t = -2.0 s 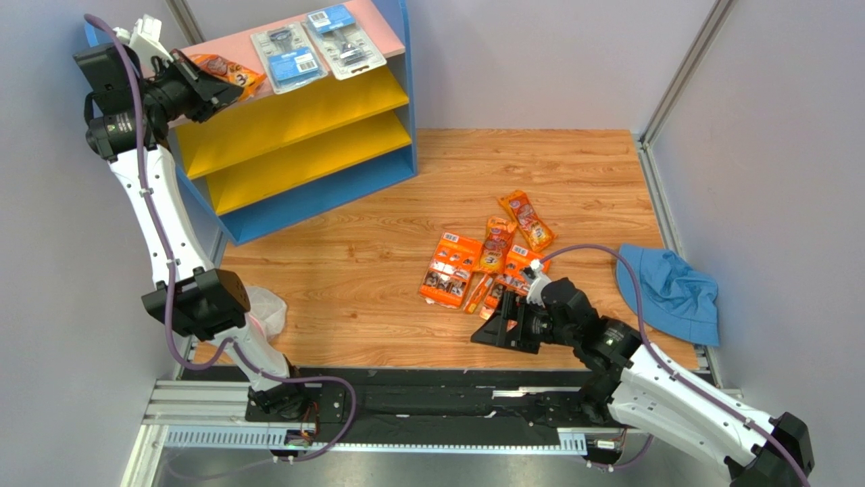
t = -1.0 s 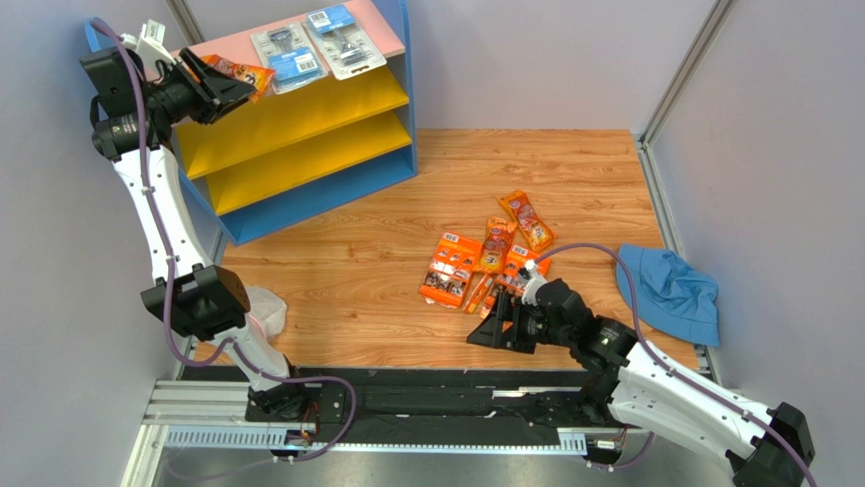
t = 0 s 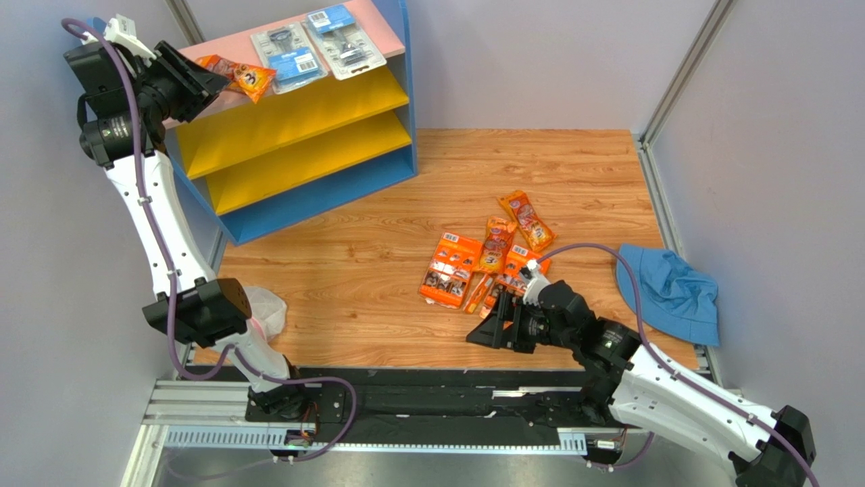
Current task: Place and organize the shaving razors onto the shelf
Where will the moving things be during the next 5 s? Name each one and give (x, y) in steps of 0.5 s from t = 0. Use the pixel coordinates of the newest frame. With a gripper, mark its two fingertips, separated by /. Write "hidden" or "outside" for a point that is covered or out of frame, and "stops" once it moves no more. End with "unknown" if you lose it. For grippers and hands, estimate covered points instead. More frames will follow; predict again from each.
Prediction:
robot's left gripper: (215, 91)/(226, 79) (214, 83)/(224, 69) (213, 66)/(221, 54) (228, 62)/(234, 49) (222, 68)/(229, 54) (212, 101)/(219, 86) (256, 169)/(267, 158) (347, 257)/(358, 252) (402, 286)/(416, 286) (410, 290)/(423, 290) (411, 286)/(424, 287)
robot's right gripper: (467, 339)/(490, 342) (467, 339)/(490, 343) (465, 339)/(489, 343) (465, 339)/(489, 343) (465, 339)/(489, 342) (470, 338)/(492, 341) (483, 340)/(505, 343) (500, 284)/(536, 288) (507, 236)/(539, 244) (490, 229)/(515, 236) (485, 233)/(508, 236)

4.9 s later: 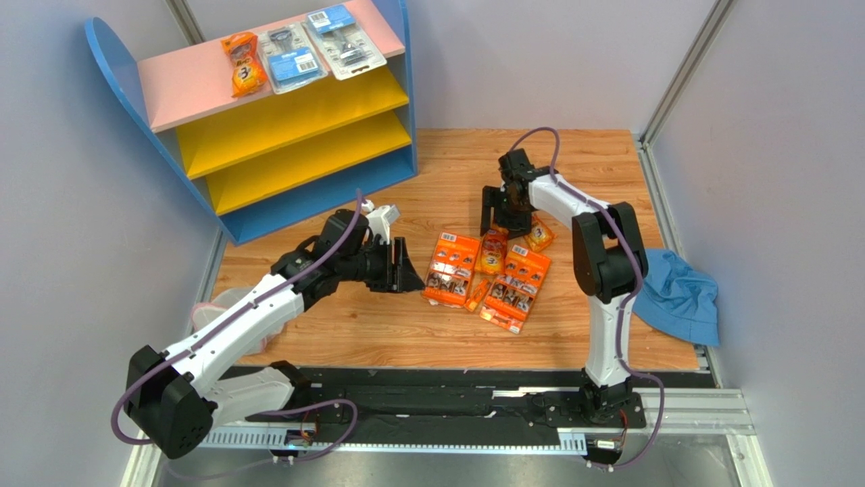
orange razor bag: (493, 248) (496, 233) (495, 222) (480, 241) (481, 243) (483, 241) (475, 226) (418, 157) (347, 96) (280, 58) (223, 33)
robot's left gripper: (411, 286)/(424, 286) (410, 287)/(423, 288) (421, 275)/(433, 274) (452, 263)/(463, 261) (462, 266)/(475, 264) (471, 264)/(471, 264) (465, 257)/(465, 257) (415, 196)/(415, 196) (325, 127)/(325, 127) (270, 87)/(270, 87) (216, 59)/(216, 59)
robot's right gripper: (484, 233)/(509, 237) (494, 231)/(502, 231) (493, 209)/(503, 211) (486, 217)/(496, 218) (480, 221)/(490, 222) (486, 215)/(497, 216) (489, 215)/(528, 220) (532, 241)/(572, 249) (528, 257)/(568, 265) (514, 274)/(552, 280) (505, 296)/(543, 299)

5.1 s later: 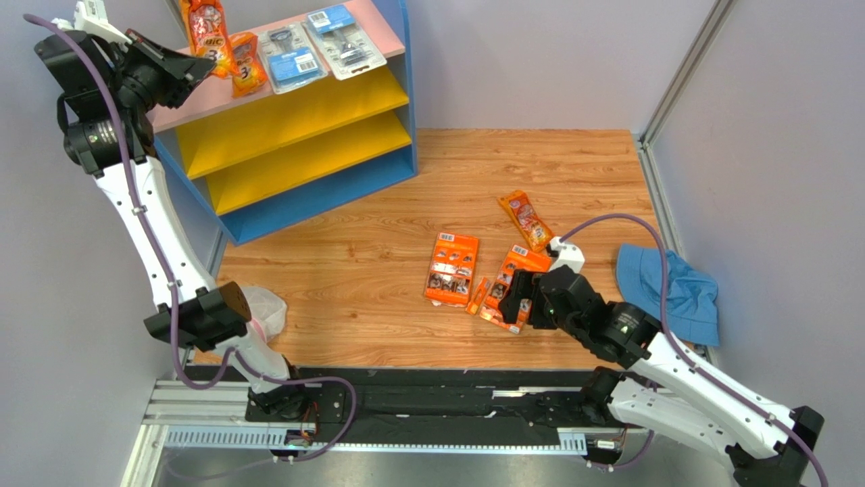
orange razor bag: (207, 26) (187, 30) (190, 47) (206, 65) stops
robot's left gripper: (209, 62)/(209, 62) (191, 67)/(191, 67) (198, 85)/(199, 83) (202, 91)/(207, 82) (203, 96)/(213, 79) (187, 105)/(205, 78) (195, 125)/(217, 97) (290, 188)/(318, 177) (349, 263)/(375, 259) (360, 276)/(384, 271) (363, 275)/(386, 270)
robot's right gripper: (501, 306)/(539, 308) (497, 318)/(535, 319) (496, 319)/(533, 319) (495, 321)/(532, 321) (493, 322)/(530, 322) (492, 323)/(530, 322) (495, 308)/(534, 308) (502, 245)/(544, 247) (514, 219)/(552, 221) (516, 224)/(548, 227) (525, 225)/(531, 226)

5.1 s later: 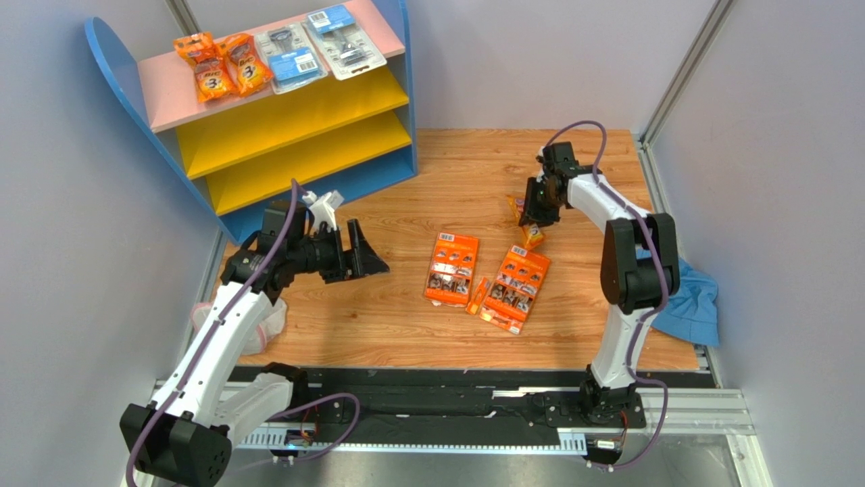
orange razor bag: (526, 222) (484, 198) (474, 200) (472, 195) (472, 196) (471, 195) (469, 193) (453, 183) (376, 128) (296, 72) (237, 42)
robot's left gripper: (366, 274)/(388, 269) (387, 263)/(408, 257) (411, 260)/(433, 258) (430, 248)/(455, 250) (443, 237)/(468, 241) (462, 234)/(473, 235) (459, 233)/(459, 233) (438, 226)/(438, 226) (371, 176)/(371, 176) (297, 127)/(297, 127) (259, 86)/(259, 86)
robot's right gripper: (522, 223)/(529, 225) (477, 202)/(483, 204) (467, 204)/(471, 208) (466, 198)/(469, 202) (465, 199)/(468, 204) (460, 204)/(463, 208) (460, 200)/(466, 208) (470, 197)/(482, 214) (494, 220)/(507, 236) (489, 229)/(505, 245) (485, 247)/(503, 263)

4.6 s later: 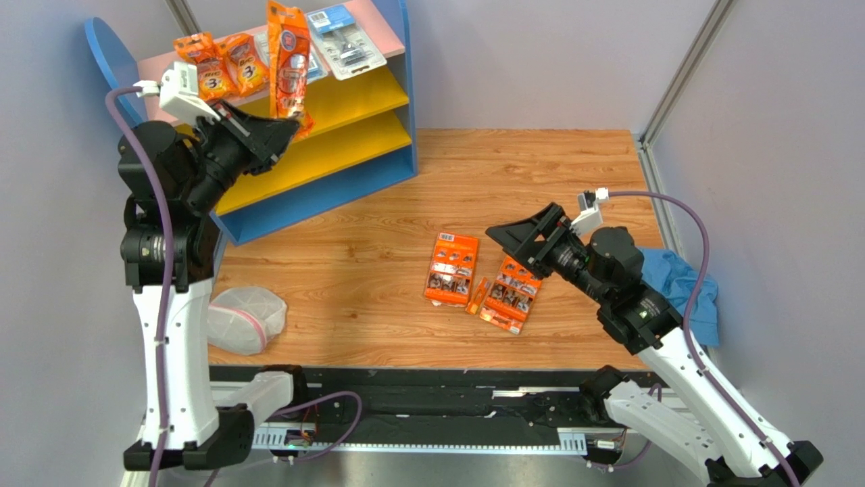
orange razor bag: (288, 68) (229, 38) (170, 16) (140, 33) (138, 47) (156, 78) (163, 84) (161, 91) stops
robot's left gripper: (293, 121)/(293, 121) (251, 81)/(251, 81) (195, 57)/(195, 57) (169, 79)/(169, 79) (161, 90)/(161, 90) (162, 98)/(167, 89) (160, 104)/(168, 86) (150, 109)/(160, 89) (152, 119)/(162, 99) (214, 78)/(234, 63) (350, 127)/(379, 126)
robot's right gripper: (488, 230)/(504, 246) (484, 251)/(502, 267) (484, 273)/(504, 289) (492, 290)/(516, 304) (494, 296)/(519, 309) (494, 297)/(518, 311) (495, 300)/(520, 313) (497, 303)/(521, 316) stops

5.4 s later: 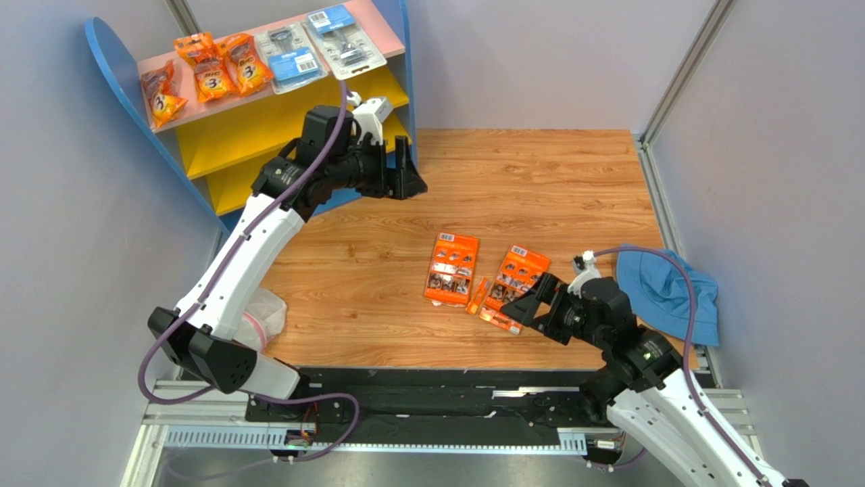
orange razor box: (451, 269) (451, 269) (451, 269) (452, 269) (452, 266) (449, 255) (456, 258) (464, 263) (469, 259) (471, 266) (469, 280)
robot's left gripper: (396, 184)/(425, 187) (403, 228)/(432, 231) (418, 273)/(444, 270) (427, 283)/(451, 276) (427, 275)/(448, 264) (428, 260)/(443, 246) (438, 261)/(451, 249) (448, 280)/(462, 267) (444, 291)/(458, 279) (449, 292)/(459, 285) (462, 292)/(463, 290)
robot's right gripper: (502, 310)/(528, 323) (494, 312)/(520, 325) (470, 280)/(497, 289) (456, 271)/(482, 279) (449, 261)/(470, 270) (451, 252)/(465, 261) (448, 261)/(459, 271) (445, 274)/(453, 281) (463, 277)/(468, 279) (465, 293)/(469, 293) (468, 313)/(471, 312)

